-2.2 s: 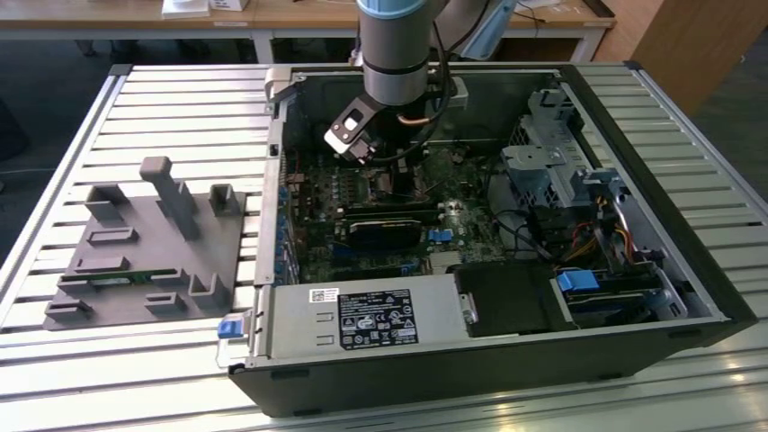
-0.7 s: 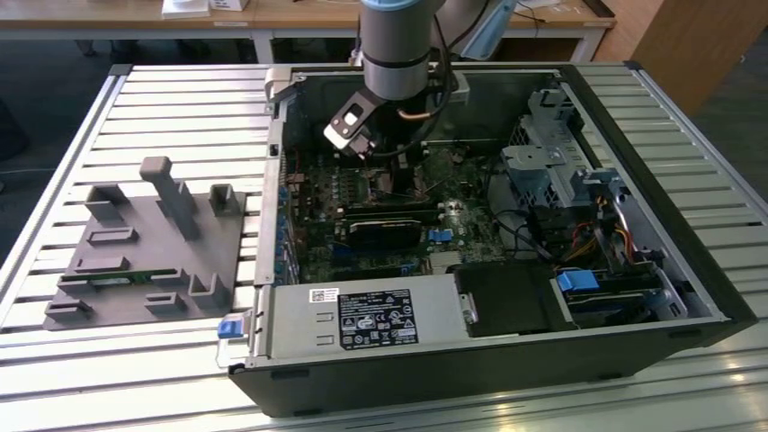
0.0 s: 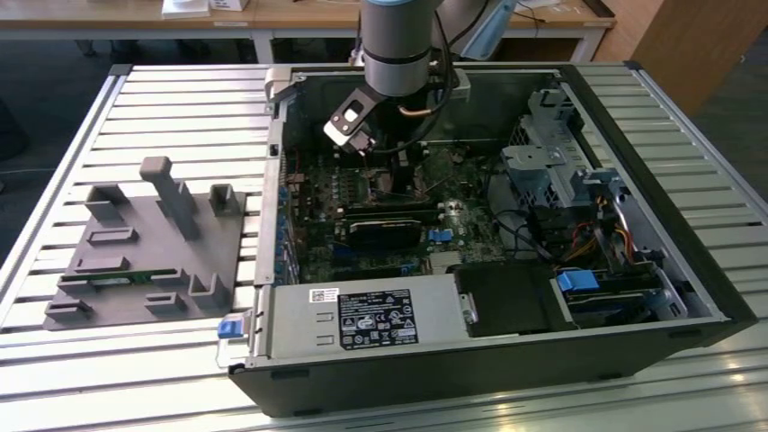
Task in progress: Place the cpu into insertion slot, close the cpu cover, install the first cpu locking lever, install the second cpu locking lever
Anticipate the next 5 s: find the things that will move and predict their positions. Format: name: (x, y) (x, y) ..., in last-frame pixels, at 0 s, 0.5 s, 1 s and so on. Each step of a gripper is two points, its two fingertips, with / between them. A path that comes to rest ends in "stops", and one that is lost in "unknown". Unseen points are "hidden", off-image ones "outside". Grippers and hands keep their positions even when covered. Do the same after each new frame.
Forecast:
gripper: (405, 213)/(398, 188) (403, 208)/(400, 194) (403, 204)/(401, 197) stops

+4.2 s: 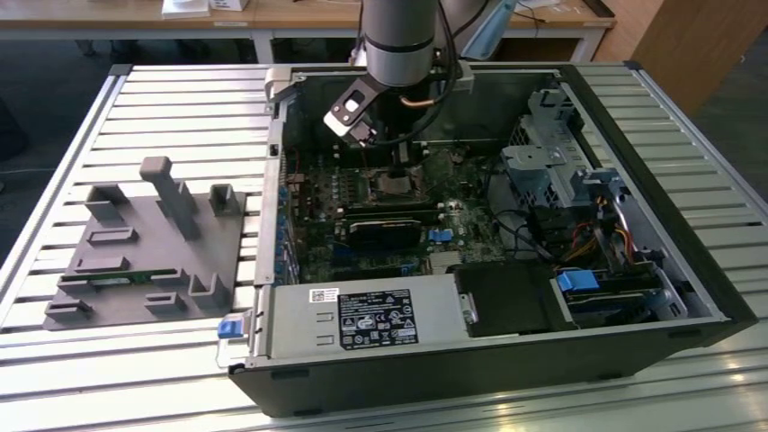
gripper: (402, 196)/(402, 196) (402, 199)/(402, 198) (405, 198)/(404, 198) (406, 191)/(406, 191) (406, 187)/(406, 187) (408, 187)/(408, 187) (417, 186)/(417, 186) (419, 182)/(419, 182) (429, 181)/(428, 181) (435, 179)/(435, 179) (438, 178)/(438, 177)

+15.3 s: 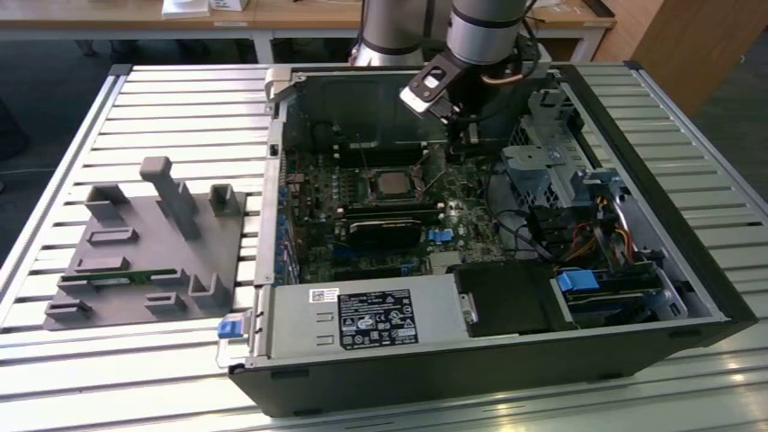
metal cpu socket cover: (432, 166) (431, 166) (430, 165) (428, 164) (426, 164) (424, 163) (421, 162) (416, 165) (405, 173) (396, 180) (395, 181)
gripper: (457, 178)/(457, 177) (456, 178)/(456, 177) (454, 178)/(454, 178) (452, 178)/(452, 178) (449, 179)/(449, 178) (445, 179)/(445, 179) (441, 180)/(441, 179) (437, 180)/(437, 180) (432, 181)/(432, 180) (426, 182)/(426, 182) (420, 184)/(420, 184)

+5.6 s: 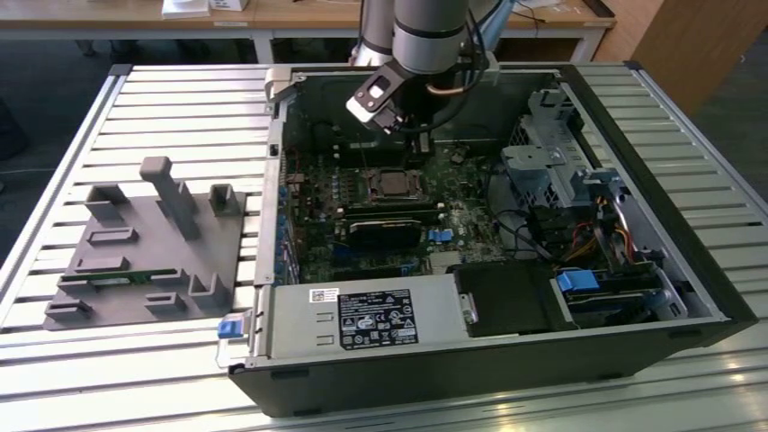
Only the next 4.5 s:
gripper: (415, 189)/(415, 189) (413, 193)/(412, 193) (411, 195)/(411, 195) (406, 197)/(406, 196) (401, 199)/(401, 199) (398, 200)/(398, 199) (395, 201)/(395, 201) (391, 202)/(391, 202) stops

